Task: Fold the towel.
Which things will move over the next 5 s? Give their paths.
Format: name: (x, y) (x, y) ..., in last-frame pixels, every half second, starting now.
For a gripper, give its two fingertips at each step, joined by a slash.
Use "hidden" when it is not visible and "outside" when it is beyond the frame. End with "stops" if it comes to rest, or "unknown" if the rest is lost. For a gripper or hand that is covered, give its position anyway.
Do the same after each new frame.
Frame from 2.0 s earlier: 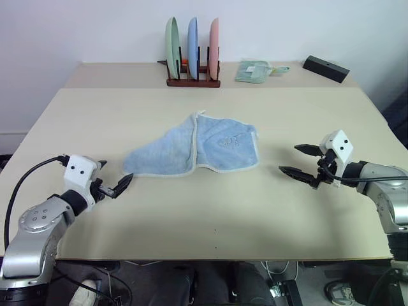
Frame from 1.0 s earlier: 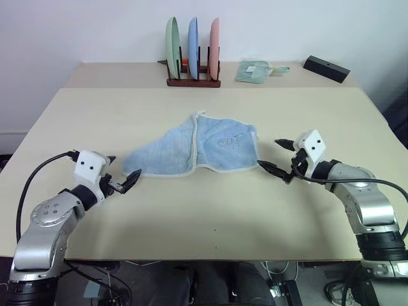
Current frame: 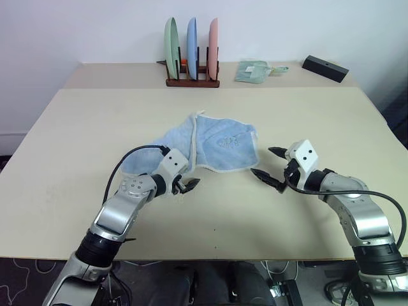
light blue towel: (198, 148) (193, 146) (177, 182) (175, 183) (173, 183) (170, 184) (170, 184) (171, 185) (177, 177) (185, 166) (193, 146)
left gripper: (182, 164)/(200, 179) (178, 161)/(181, 162) (142, 210)/(145, 212) (139, 206)/(142, 208) (135, 204)/(138, 205) (116, 201)/(134, 206) (124, 200)/(127, 201) (129, 191)/(131, 193) (127, 177)/(129, 179) (122, 156)/(124, 157) (114, 125)/(116, 127)
right gripper: (268, 149)/(251, 169) (266, 147)/(249, 168) (253, 129)/(237, 147) (250, 136)/(234, 154) (249, 137)/(233, 154) (242, 135)/(226, 152) (242, 136)/(224, 153) (244, 132)/(228, 150) (249, 131)/(238, 142) (256, 127)/(251, 133) (268, 111)/(266, 114)

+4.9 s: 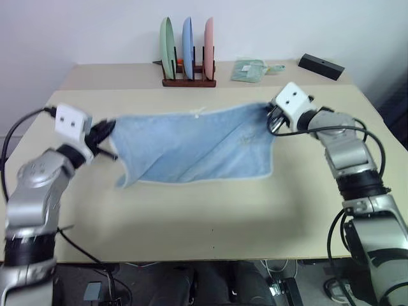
light blue towel: (193, 145) (194, 150) (197, 159) (197, 164) (198, 163) (198, 161) (198, 161) (198, 161) (209, 161) (211, 163) (213, 164)
left gripper: (114, 120)/(116, 122) (114, 146)/(116, 148) (113, 168)/(115, 170) (109, 163)/(111, 165) (113, 155)/(116, 157) (99, 145)/(117, 149) (103, 137)/(129, 149) (191, 161)/(208, 185) (184, 163)/(201, 185) (179, 161)/(198, 181) (174, 160)/(194, 178)
right gripper: (268, 105)/(266, 108) (268, 135)/(266, 139) (271, 157)/(270, 163) (281, 151)/(279, 157) (276, 143)/(274, 148) (291, 133)/(280, 143) (307, 159)/(287, 166) (263, 161)/(261, 158) (290, 160)/(288, 158) (263, 163)/(261, 163) (236, 165)/(234, 168)

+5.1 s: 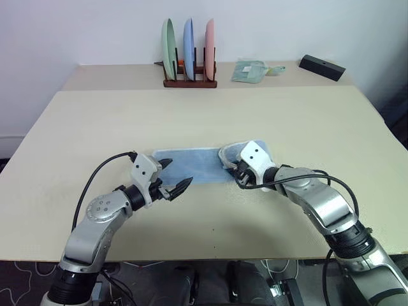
light blue towel: (214, 164) (213, 165) (212, 165) (213, 165) (213, 165) (173, 162) (176, 160) (184, 164) (185, 163) (182, 164) (182, 166)
left gripper: (173, 159)/(193, 177) (165, 169)/(187, 182) (154, 184)/(178, 193) (157, 181)/(172, 185) (162, 172)/(167, 172) (118, 156)/(120, 155) (173, 154)/(176, 155) (201, 170)/(204, 171) (160, 138)/(175, 145) (164, 155)/(166, 157) (154, 163)/(156, 165)
right gripper: (230, 166)/(228, 169) (242, 140)/(241, 143) (233, 160)/(231, 163) (232, 148)/(226, 161) (231, 136)/(218, 162) (230, 136)/(216, 163) (234, 150)/(222, 176) (237, 152)/(224, 178) (236, 145)/(226, 164) (189, 153)/(188, 156) (205, 155)/(197, 162)

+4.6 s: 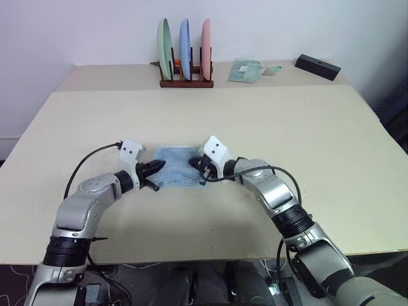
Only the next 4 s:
light blue towel: (182, 166) (182, 166) (181, 166) (181, 165) (247, 152) (343, 141) (344, 152) (347, 154) (350, 156)
left gripper: (164, 160)/(166, 162) (151, 164)/(153, 165) (143, 169)/(145, 171) (151, 175)/(153, 177) (162, 172)/(164, 174) (176, 167)/(178, 170) (182, 168)/(184, 170) (162, 167)/(164, 169) (147, 164)/(149, 166)
right gripper: (189, 159)/(188, 161) (209, 154)/(199, 162) (217, 155)/(203, 164) (195, 166)/(193, 167) (259, 151)/(257, 149) (351, 141)/(349, 139) (361, 154)/(362, 148) (304, 154)/(298, 160) (258, 152)/(245, 169)

